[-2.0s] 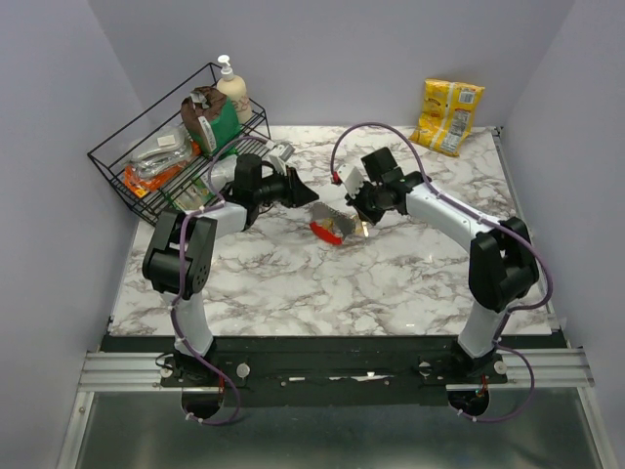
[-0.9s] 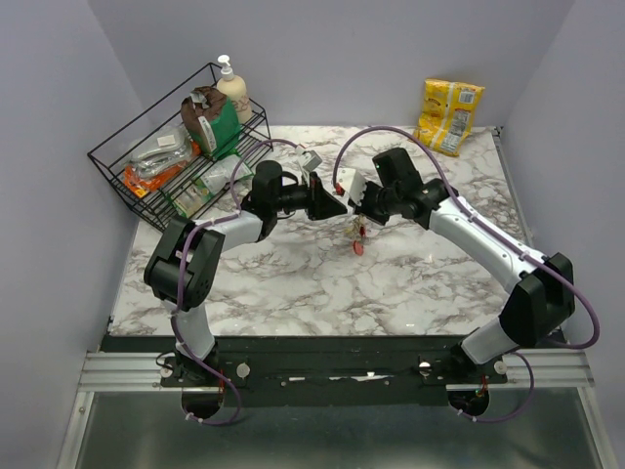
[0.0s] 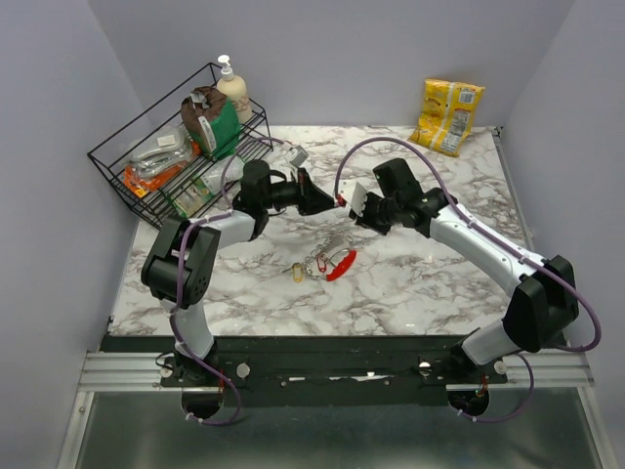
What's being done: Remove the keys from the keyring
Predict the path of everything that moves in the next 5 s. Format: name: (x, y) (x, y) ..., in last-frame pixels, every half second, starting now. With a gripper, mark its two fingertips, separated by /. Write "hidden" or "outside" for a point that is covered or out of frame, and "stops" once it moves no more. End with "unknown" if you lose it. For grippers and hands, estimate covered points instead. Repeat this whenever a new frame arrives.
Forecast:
red-handled metal keyring with tagged keys: (333, 260) (333, 260) (333, 260) (333, 260) (333, 260) (332, 261) (330, 264) (322, 256) (333, 243) (323, 232) (340, 229)
robot's left gripper: (336, 201)/(337, 203) (282, 202)/(284, 204) (241, 205)/(243, 207) (242, 211)/(244, 212) (242, 211)/(245, 213) (242, 211)/(244, 213) (243, 213)/(245, 214) (251, 215)/(253, 217) (296, 211)/(298, 215) (331, 208)/(333, 212) (342, 218)/(345, 222)
robot's right gripper: (361, 226)/(361, 223) (335, 252)/(336, 238) (303, 259)/(303, 246) (299, 269)/(300, 257) (297, 265)/(297, 255) (298, 265)/(298, 259) (298, 263)/(298, 263) (297, 247)/(297, 247) (322, 218)/(322, 218) (333, 210)/(333, 210) (346, 203)/(346, 203)

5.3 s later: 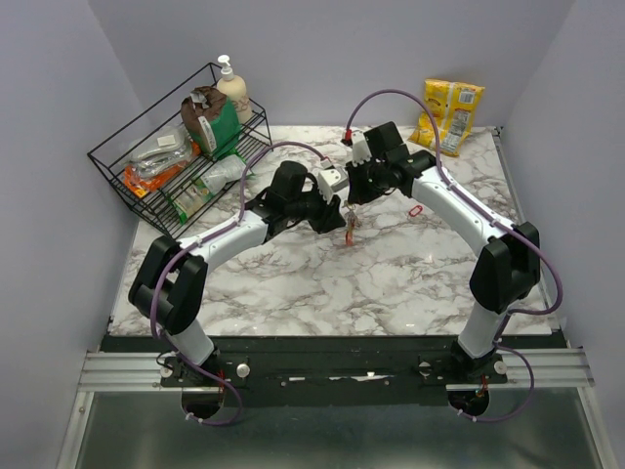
red-handled metal keyring with tagged keys: (351, 227) (349, 226) (348, 223) (347, 220) (344, 228) (341, 238) (341, 249) (343, 259) stops
robot's left gripper: (342, 218)/(346, 223) (346, 217)/(351, 224) (347, 214)/(353, 221) (348, 213)/(351, 217) (347, 213)/(348, 215) (336, 222)/(336, 222) (335, 235)/(335, 235) (338, 235)/(338, 235) stops
robot's right gripper: (348, 201)/(348, 201) (349, 200)/(349, 200) (351, 198)/(351, 198) (353, 199)/(353, 199) (359, 201)/(359, 201) (358, 214)/(364, 207) (361, 240)/(364, 227) (356, 249)/(355, 231) (353, 248)/(353, 237) (352, 246)/(352, 246) (356, 239)/(356, 239)

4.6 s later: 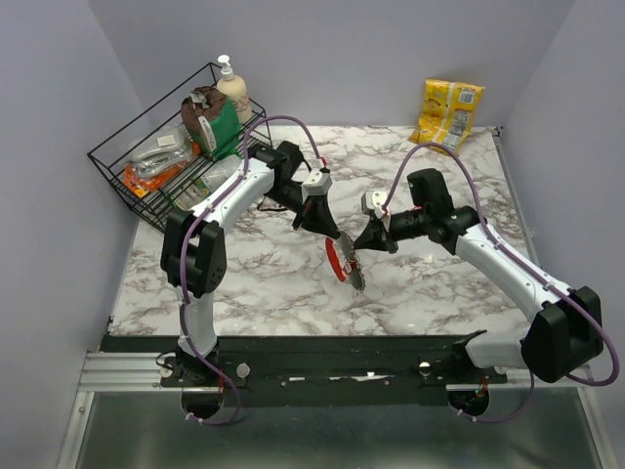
red-handled metal keyring with tagged keys: (344, 260) (344, 259) (345, 260) (347, 264) (348, 268) (350, 271) (353, 274) (353, 274) (353, 274) (352, 269) (361, 253)
robot's left gripper: (340, 235)/(340, 235) (340, 235)/(340, 235) (340, 235)/(340, 235) (343, 240)/(343, 240) (345, 243)/(345, 243) (349, 248)/(349, 248) (350, 249)/(350, 249) (350, 249)/(350, 249) (350, 249)/(350, 249) (349, 247)/(349, 247) (348, 243)/(347, 245)
robot's right gripper: (352, 246)/(352, 246) (357, 237)/(357, 237) (360, 232)/(360, 232) (357, 243)/(358, 226) (363, 258)/(360, 237) (365, 263)/(358, 242) (367, 272)/(358, 255) (365, 271)/(359, 259) (362, 267)/(362, 267) (372, 242)/(372, 242) (377, 228)/(377, 228)

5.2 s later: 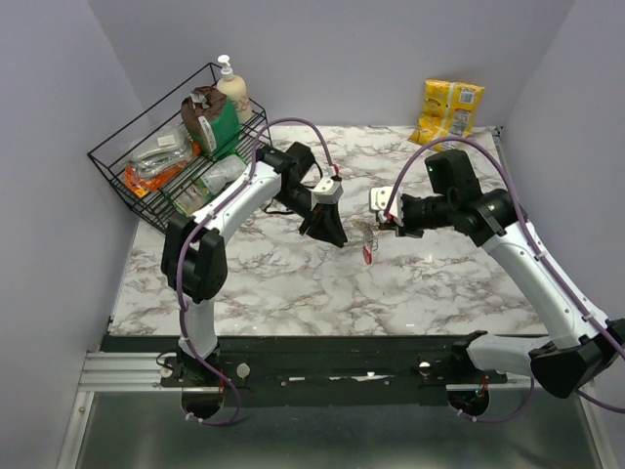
red-handled metal keyring with tagged keys: (368, 242) (387, 247) (388, 249) (372, 253) (366, 247) (370, 246) (374, 247) (377, 243) (382, 241) (384, 239) (374, 239)
robot's left gripper: (348, 241)/(346, 245) (351, 231)/(349, 234) (365, 237)/(364, 239) (373, 226)/(373, 229) (377, 229)/(376, 232) (378, 229)/(377, 233) (380, 229)/(379, 232) (383, 225)/(382, 228) (384, 221)/(384, 221) (381, 222)/(381, 222) (378, 217)/(378, 217)
robot's right gripper: (378, 226)/(378, 226) (380, 227)/(380, 227) (380, 226)/(380, 226) (382, 229)/(382, 229) (382, 228)/(382, 228) (384, 226)/(384, 226) (384, 219)/(384, 219) (386, 216)/(386, 216) (387, 214)/(387, 214) (391, 216)/(391, 216) (394, 222)/(394, 222)

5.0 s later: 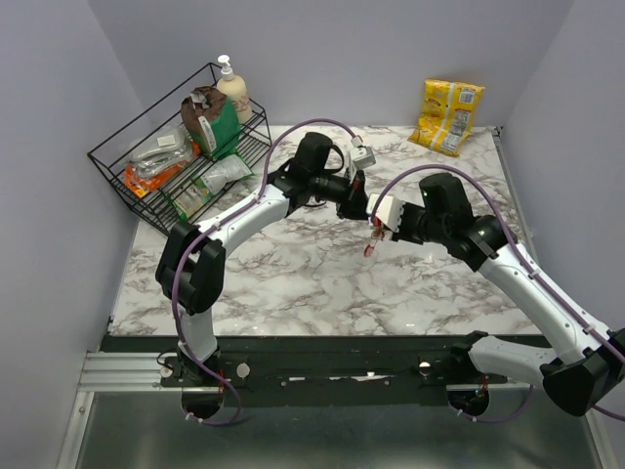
robot's left gripper: (378, 218)/(378, 218) (378, 214)/(378, 214) (380, 217)/(380, 217) (381, 218)/(381, 218) (381, 220)/(381, 220) (377, 216)/(377, 219) (372, 206)/(371, 210) (369, 207)/(369, 211) (368, 209)/(369, 212) (378, 213)/(378, 218) (379, 220)/(378, 224)
robot's right gripper: (394, 222)/(394, 222) (393, 218)/(393, 218) (391, 213)/(391, 213) (386, 211)/(386, 211) (386, 211)/(386, 211) (387, 208)/(387, 208) (387, 211)/(387, 211) (389, 216)/(389, 216) (389, 222)/(389, 222) (386, 218)/(386, 218) (384, 211)/(384, 211)

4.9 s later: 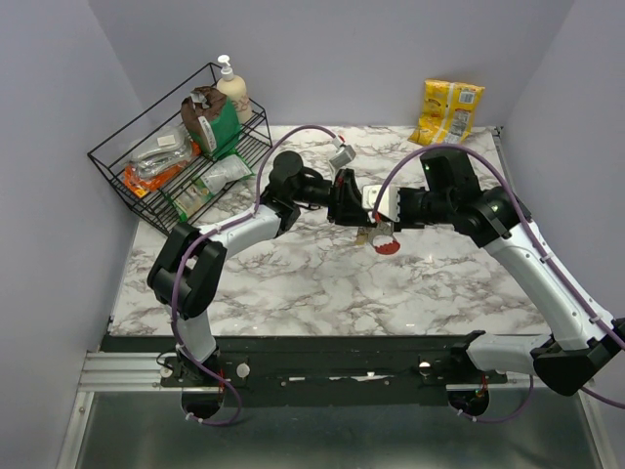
robot's right gripper: (384, 212)/(384, 212) (384, 211)/(384, 211) (383, 212)/(383, 212) (383, 214)/(383, 214) (383, 214)/(383, 214) (383, 211)/(383, 211) (388, 215)/(388, 215) (391, 224)/(391, 224) (392, 224)/(392, 224) (391, 220)/(391, 220) (387, 212)/(387, 212)

